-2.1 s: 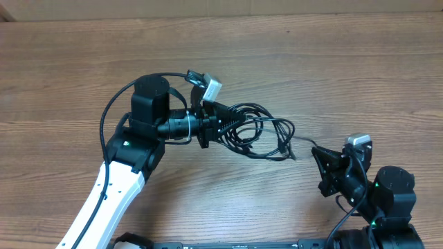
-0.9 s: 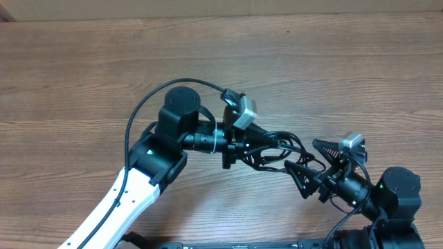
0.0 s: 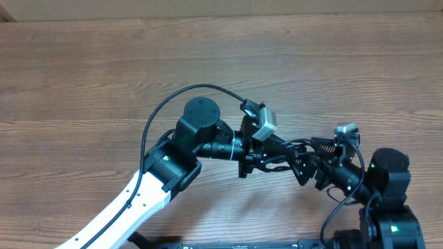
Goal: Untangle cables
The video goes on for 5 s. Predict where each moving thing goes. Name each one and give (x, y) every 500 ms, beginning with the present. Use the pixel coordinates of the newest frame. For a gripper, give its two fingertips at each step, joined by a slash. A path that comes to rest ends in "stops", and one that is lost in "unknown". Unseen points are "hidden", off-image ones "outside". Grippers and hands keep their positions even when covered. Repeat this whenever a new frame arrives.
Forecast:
black cable with silver plugs: (289, 154) (293, 145) (293, 144) (283, 142) (274, 139) (265, 130) (257, 123) (268, 125) (280, 130) (289, 135) (292, 137)
black USB cable: (285, 156) (289, 148) (289, 147) (280, 146) (271, 143) (262, 135) (253, 127) (263, 129) (275, 134) (285, 138) (287, 140)
robot's left gripper: (294, 153)/(294, 153) (301, 143)/(301, 143) (301, 143)/(301, 143) (291, 138)/(292, 138) (279, 129)/(279, 129) (266, 119)/(266, 119) (254, 110)/(254, 111) (268, 118)/(268, 118) (284, 126)/(284, 126) (291, 134)/(291, 134) (297, 138)/(297, 138)
robot's right gripper: (286, 152)/(311, 140) (285, 145)/(310, 139) (285, 144)/(310, 139) (280, 146)/(303, 138) (275, 150)/(292, 137) (275, 149)/(292, 134) (277, 145)/(294, 128) (276, 156)/(284, 134) (276, 155)/(283, 136) (278, 145)/(285, 134) (282, 137)/(282, 137)

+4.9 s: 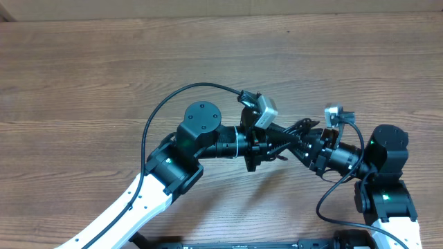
black cable with silver plugs: (292, 138) (284, 135) (269, 134) (252, 139) (222, 137) (205, 134) (232, 129) (234, 115) (225, 105) (216, 98) (216, 91)
black USB cable: (288, 141) (280, 139) (266, 140) (249, 143) (223, 139) (209, 136) (237, 134) (236, 122) (226, 114) (215, 111) (215, 109)
robot's left gripper: (297, 139)/(297, 139) (280, 126)/(280, 126) (243, 119)/(243, 119) (217, 131)/(217, 131) (194, 138)/(194, 138) (198, 126)/(199, 126) (226, 121)/(227, 121) (224, 110)/(224, 110) (211, 96)/(211, 96) (205, 93)/(205, 93) (209, 72)/(209, 72)
robot's right gripper: (282, 138)/(284, 135) (281, 140)/(281, 140) (278, 154)/(278, 154) (279, 153)/(279, 153) (280, 147)/(280, 147) (280, 133)/(281, 131) (276, 127)/(278, 125) (278, 122)/(281, 115) (285, 103)/(292, 83) (306, 71)/(335, 71) (289, 111)/(317, 109)

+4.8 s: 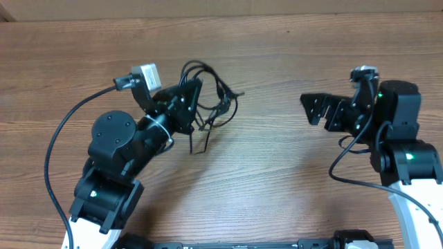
black cable with silver plugs: (209, 94) (227, 86) (229, 82) (230, 80) (230, 80) (229, 82) (227, 81) (214, 78) (198, 75) (195, 72) (192, 70)
black USB cable: (208, 111) (226, 107) (227, 106) (227, 106) (227, 107) (225, 109) (222, 109) (205, 103) (183, 95) (186, 98) (189, 101)
robot's left gripper: (199, 81)/(199, 81) (217, 74)/(217, 74) (223, 75)/(223, 75) (221, 73)/(221, 73) (221, 73)/(221, 73) (223, 75)/(223, 75) (221, 74)/(221, 74) (214, 65)/(214, 65) (174, 46)/(174, 46) stops
robot's right gripper: (303, 98)/(334, 101) (265, 118)/(290, 108) (256, 113)/(280, 101) (260, 108)/(260, 108) (256, 103)/(262, 98) (251, 101)/(257, 96) (248, 99)/(249, 98) (250, 111)/(250, 111) (261, 125)/(261, 125) (248, 128)/(273, 116) (238, 125)/(254, 106)

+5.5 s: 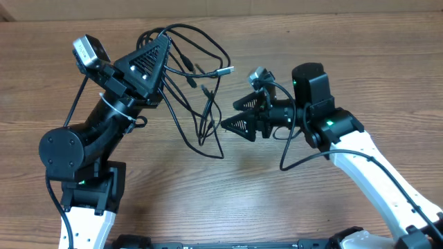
black cable with silver plugs: (189, 68) (189, 69) (187, 70) (186, 78) (197, 104) (190, 116) (187, 106) (190, 77) (203, 106) (239, 128) (239, 128)
black USB cable: (191, 104) (191, 107) (191, 110) (192, 113) (199, 125) (190, 129) (186, 121) (195, 111) (197, 124) (192, 134) (192, 134)
robot's left gripper: (166, 40)/(166, 40) (166, 40)/(165, 40) (164, 39)/(164, 39) (144, 46)/(144, 46) (134, 82)/(134, 82) (134, 97)/(134, 96) (143, 78)/(143, 77) (176, 54)/(176, 54) (191, 88)/(206, 96) (140, 136)/(175, 128) (130, 146)/(166, 138)
robot's right gripper: (223, 123)/(233, 106) (216, 122)/(222, 106) (208, 118)/(208, 118) (226, 112)/(226, 112) (253, 105)/(253, 105) (255, 111)/(255, 111) (259, 120)/(251, 104) (252, 114)/(261, 108) (289, 92)/(305, 88) (309, 92)/(332, 92) (313, 105)/(340, 111)

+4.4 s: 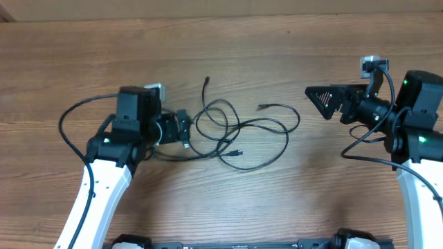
black cable with silver plugs: (239, 128) (239, 128) (239, 128) (239, 128) (239, 128) (247, 129) (248, 124) (223, 111) (220, 61) (155, 71) (107, 101)
robot's left gripper: (154, 125)/(188, 120) (127, 147)/(163, 137) (150, 141)/(185, 136) (201, 146)/(232, 151) (216, 166)/(247, 162) (233, 163)/(233, 163) (225, 149)/(225, 149) (208, 76)/(208, 76) (197, 30)/(197, 30) (126, 12)/(126, 12) (21, 36)/(21, 35)
robot's right gripper: (308, 91)/(329, 88) (311, 102)/(336, 107) (315, 110)/(343, 118) (315, 111)/(343, 121) (315, 112)/(342, 121) (318, 114)/(339, 122) stops

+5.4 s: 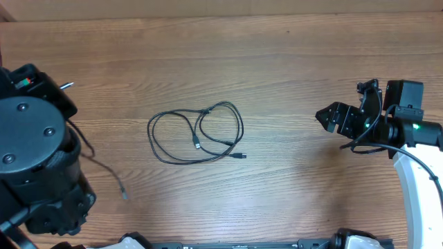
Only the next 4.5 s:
black cable with silver plugs: (73, 130) (52, 132) (49, 138) (58, 137) (57, 134) (52, 145) (44, 158) (43, 178) (43, 183) (43, 183)
robot's left gripper: outside outside outside outside (16, 89)/(16, 89) outside outside outside (39, 113)/(64, 86) (106, 96)/(138, 83)

